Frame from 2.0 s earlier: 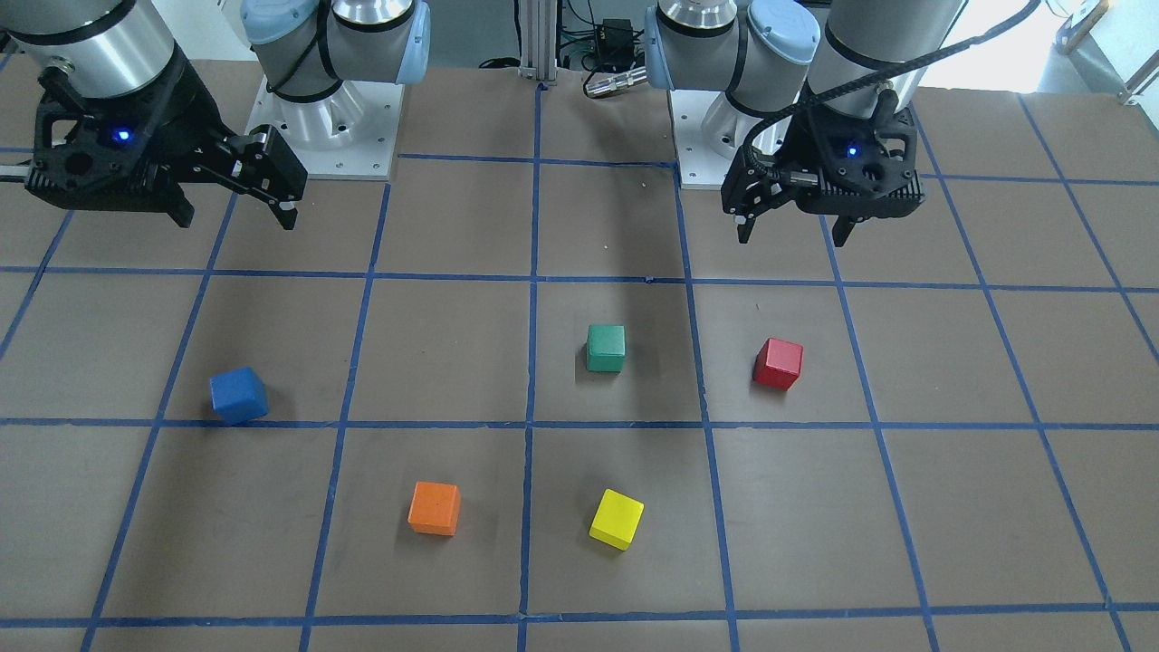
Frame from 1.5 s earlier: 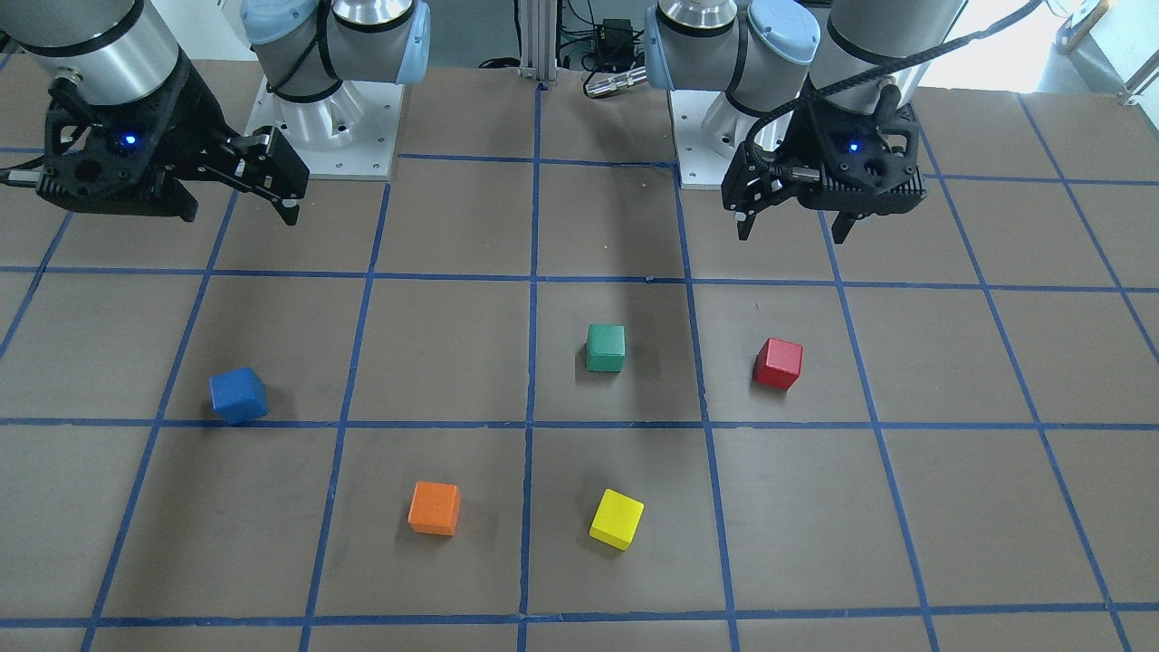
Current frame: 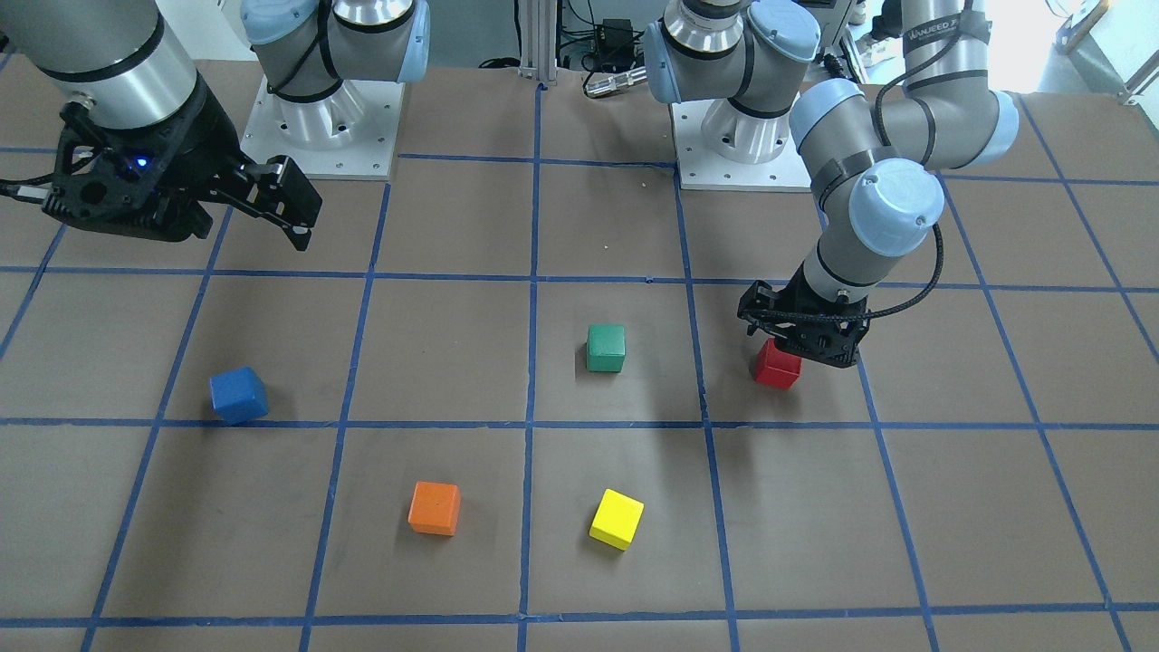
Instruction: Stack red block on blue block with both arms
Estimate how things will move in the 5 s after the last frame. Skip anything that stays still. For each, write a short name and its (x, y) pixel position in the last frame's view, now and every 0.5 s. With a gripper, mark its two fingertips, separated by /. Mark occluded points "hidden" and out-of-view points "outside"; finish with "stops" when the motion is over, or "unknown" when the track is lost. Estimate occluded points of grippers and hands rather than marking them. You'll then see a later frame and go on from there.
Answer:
red block: (779, 364) (779, 364) (779, 370) (729, 383) (642, 402) (591, 410) (559, 413) (526, 417) stops
robot's left gripper: (811, 349)/(750, 332) (803, 369)/(744, 353) (795, 379)/(760, 371) (755, 400)/(716, 397) (613, 415)/(571, 409) (551, 407)/(512, 403) (552, 420)/(495, 415) (617, 404)/(544, 394) (747, 342)/(665, 331) (816, 255)/(730, 246) (836, 252)/(750, 245)
robot's right gripper: (302, 243)/(211, 231) (322, 243)/(233, 233) (320, 239)/(230, 227) (318, 243)/(230, 229) (315, 244)/(227, 229) (309, 254)/(220, 240) (311, 255)/(222, 241) (315, 254)/(226, 240) (328, 257)/(238, 247) (394, 294)/(306, 292) (430, 351)/(346, 353)

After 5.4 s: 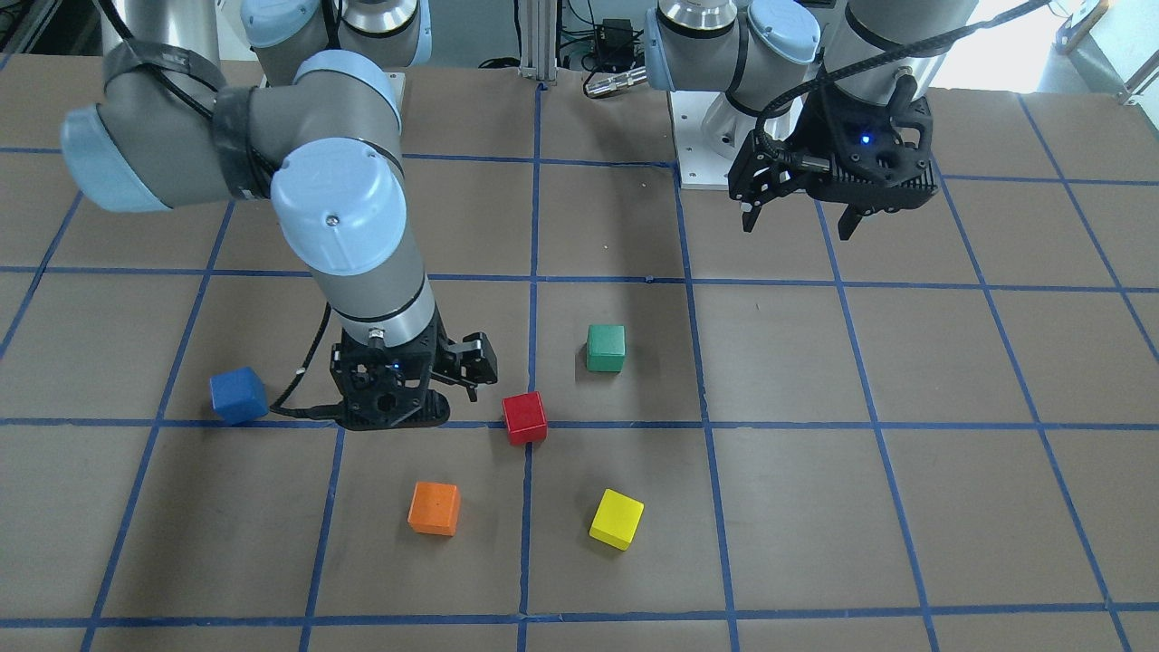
red block: (525, 417) (525, 417) (525, 417) (525, 417) (525, 417) (524, 419) (487, 419) (379, 417) (279, 413) (183, 408) (183, 406)
robot's right gripper: (465, 390)/(385, 396) (521, 420)/(447, 429) (543, 418)/(474, 428) (547, 407)/(481, 417) (548, 407)/(483, 417) (541, 412)/(502, 419) (527, 406)/(486, 412) (419, 403)/(372, 407) (259, 414)/(207, 418) (190, 403)/(140, 407) (208, 398)/(162, 402)

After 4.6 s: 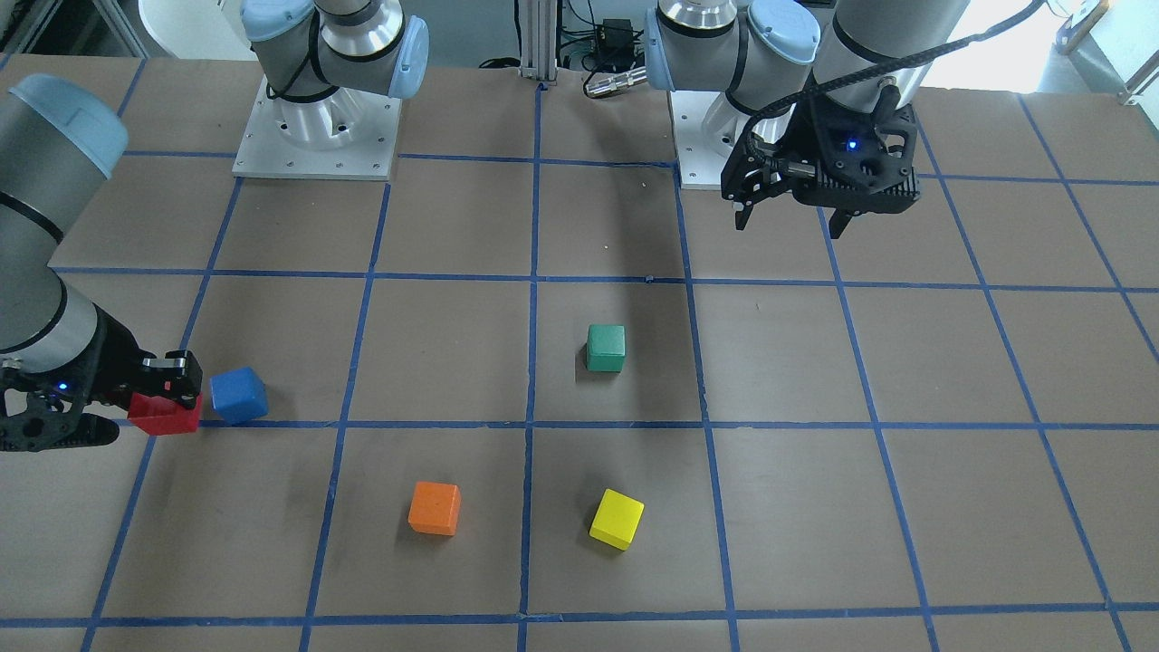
red block: (167, 407) (186, 405) (205, 403) (216, 399) (220, 395) (223, 391) stops
robot's right gripper: (189, 401)/(139, 405) (213, 398)/(167, 402) (235, 395)/(191, 401) (245, 388)/(202, 395) (241, 387)/(197, 393) (242, 379)/(198, 386) (246, 379)/(202, 385) (253, 372)/(179, 382) (213, 356)/(127, 361) (270, 337)/(175, 340) (345, 320)/(253, 324)

